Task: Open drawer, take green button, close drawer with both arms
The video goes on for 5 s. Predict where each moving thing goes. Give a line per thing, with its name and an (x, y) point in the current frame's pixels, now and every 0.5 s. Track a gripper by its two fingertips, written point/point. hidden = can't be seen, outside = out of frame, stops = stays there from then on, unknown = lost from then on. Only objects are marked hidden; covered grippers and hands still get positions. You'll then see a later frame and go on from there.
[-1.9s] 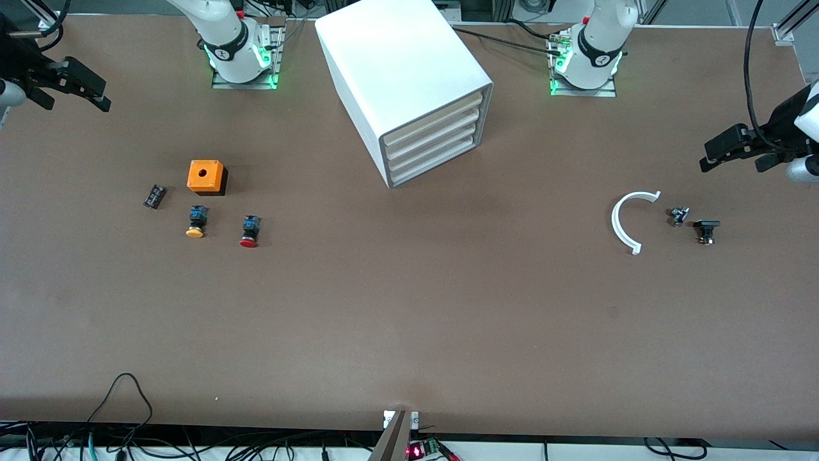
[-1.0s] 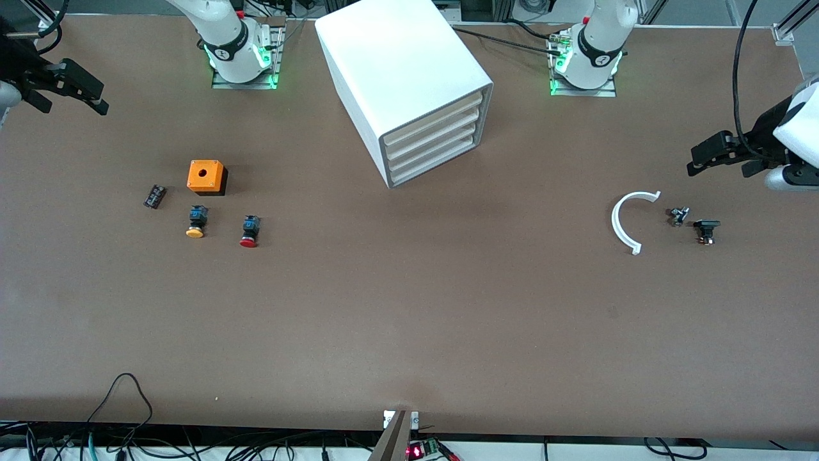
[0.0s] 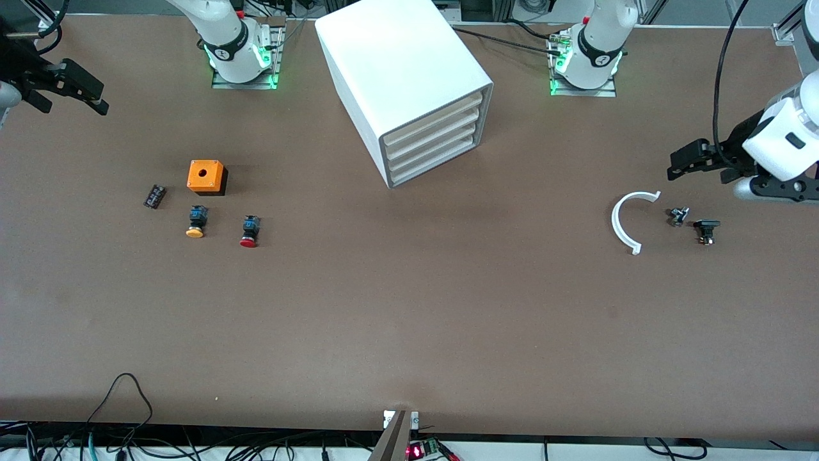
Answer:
white drawer: (415, 122) (415, 122) (415, 122) (415, 122) (415, 122) (415, 122) (418, 128) (426, 141) (434, 155) (449, 181) (449, 181)
green push button: hidden hidden hidden hidden hidden hidden hidden hidden (440, 162) (456, 187) (456, 187)
robot's left gripper: (670, 175)/(720, 179) (627, 184)/(671, 190) (567, 201)/(603, 208) (503, 179)/(525, 190) (471, 154)/(483, 168) (454, 140)/(464, 151) (450, 131)/(457, 139) (450, 133)/(452, 135) (476, 180)/(478, 182) (498, 213)/(505, 218) (544, 249)/(562, 259)
robot's right gripper: (51, 109)/(104, 111) (52, 109)/(104, 112) (57, 126)/(108, 129) (82, 157)/(132, 158) (99, 170)/(148, 170) (103, 171)/(151, 171) (106, 171)/(152, 171) (116, 180)/(162, 180) (177, 209)/(220, 205) (264, 221)/(304, 206) (354, 223)/(386, 195)

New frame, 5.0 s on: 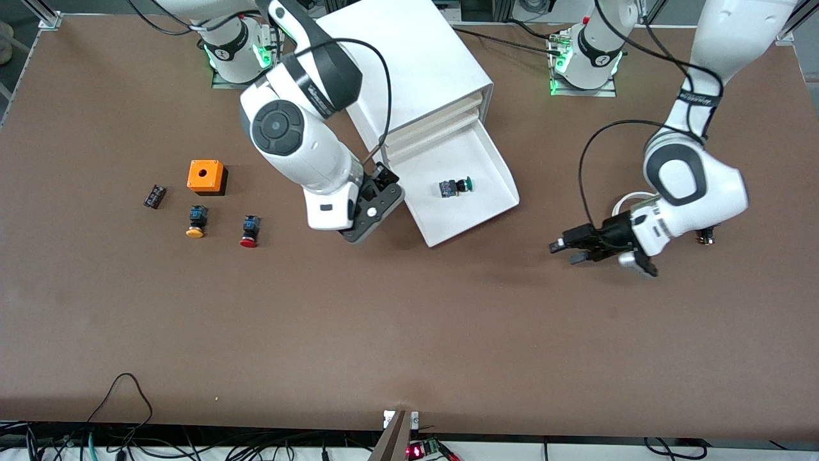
green push button: (456, 187) (456, 187) (456, 187) hidden hidden hidden hidden hidden hidden (463, 186) (440, 212)
robot's left gripper: (550, 251)/(568, 261) (615, 247)/(642, 266) (694, 222)/(737, 244) (696, 190)/(749, 192) (704, 188)/(756, 187) (706, 187)/(758, 185) (705, 182)/(756, 179) (707, 180)/(757, 176) (707, 180)/(757, 177) (704, 180)/(755, 177) (677, 193)/(726, 192)
robot's right gripper: (359, 226)/(389, 196) (414, 220)/(426, 182) (434, 210)/(439, 173) (442, 209)/(444, 174) (448, 207)/(447, 173) (447, 206)/(445, 174) (446, 206)/(443, 176) (449, 202)/(446, 182) (449, 200)/(447, 186) (459, 197)/(457, 183) (429, 221)/(434, 205)

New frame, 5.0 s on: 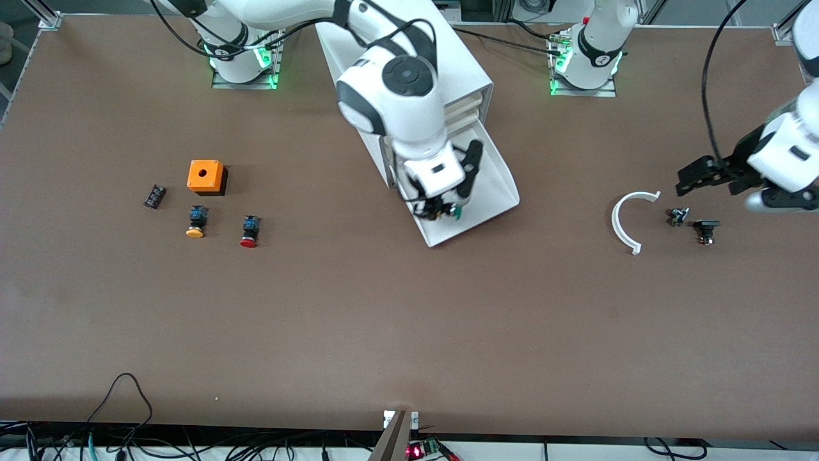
white drawer: (449, 181) (449, 181) (449, 181) (449, 181) (447, 177) (434, 155) (421, 132) (415, 122) stops
green push button: (445, 209) (358, 255) (311, 254) (293, 250) (296, 244) (301, 239) stops
robot's left gripper: (681, 191)/(730, 190) (592, 225)/(633, 219) (504, 236)/(535, 225) (475, 233)/(503, 219) (473, 230)/(501, 216) (453, 201)/(482, 191) (441, 177)/(472, 169) (433, 164)/(464, 158) (452, 188)/(484, 179) (510, 201)/(546, 187) (615, 191)/(659, 183)
robot's right gripper: (433, 217)/(438, 202) (338, 252)/(353, 240) (306, 246)/(323, 242) (279, 243)/(297, 241) (287, 239)/(303, 238) (291, 233)/(306, 232) (276, 234)/(308, 233) (259, 229)/(296, 232) (220, 209)/(264, 217) (119, 201)/(166, 214) (40, 162)/(93, 173)

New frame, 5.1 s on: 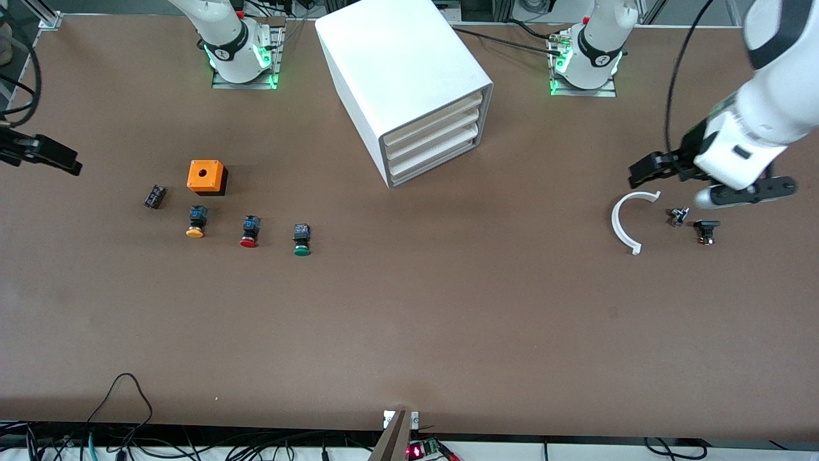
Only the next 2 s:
robot's left gripper: (634, 183)/(680, 177) (680, 173)/(729, 166) (679, 170)/(727, 163) (677, 167)/(728, 166) (682, 167)/(733, 166)
robot's right gripper: (22, 160)/(76, 169) (18, 119)/(73, 127) (22, 109)/(77, 117) (29, 110)/(84, 117) (30, 112)/(85, 118)

